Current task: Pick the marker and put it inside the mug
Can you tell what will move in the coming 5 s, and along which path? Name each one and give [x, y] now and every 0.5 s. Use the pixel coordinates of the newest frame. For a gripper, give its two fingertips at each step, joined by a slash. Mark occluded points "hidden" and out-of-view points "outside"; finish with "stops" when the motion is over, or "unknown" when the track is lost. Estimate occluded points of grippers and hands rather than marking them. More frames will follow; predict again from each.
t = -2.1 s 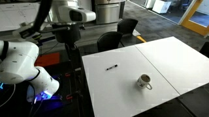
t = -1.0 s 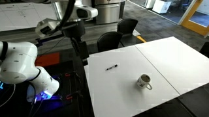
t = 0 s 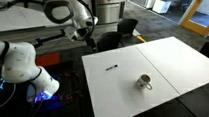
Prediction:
gripper: [95, 51]/[90, 46] [98, 54]/[93, 49] [102, 60]/[97, 54] [107, 65]/[101, 60] [110, 65]/[104, 61] [112, 65]/[106, 60] [112, 65]/[107, 61] [113, 66]/[108, 61] [115, 67]/[110, 62] [115, 68]/[110, 63] [115, 69]/[111, 65]

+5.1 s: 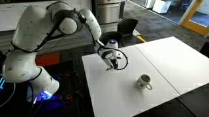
black marker: [112, 68] [112, 67] [113, 67] [115, 66] [120, 64] [125, 62] [130, 62] [135, 63] [141, 65] [146, 66] [152, 65]
gripper: [115, 69]/[111, 65] [115, 68]/[113, 65] [115, 67]/[114, 66] [117, 66]/[116, 65] [122, 64]/[121, 63] [128, 61]/[127, 60] [133, 61]/[132, 60] [137, 63]/[137, 62] [143, 65]/[142, 63] [150, 65]/[150, 64] [155, 64]/[155, 63]

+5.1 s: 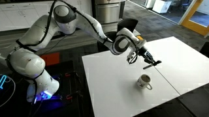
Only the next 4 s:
black marker: [153, 65] [157, 67] [157, 68] [155, 70] [153, 73] [148, 76] [144, 79] stops
gripper: [156, 65]/[156, 63] [162, 66]/[162, 64] [161, 67]/[161, 66] [159, 70]/[159, 68] [156, 72]/[156, 71] [154, 74]/[154, 72] [155, 75]/[154, 70] [160, 69]/[158, 62] [162, 60]/[159, 52]

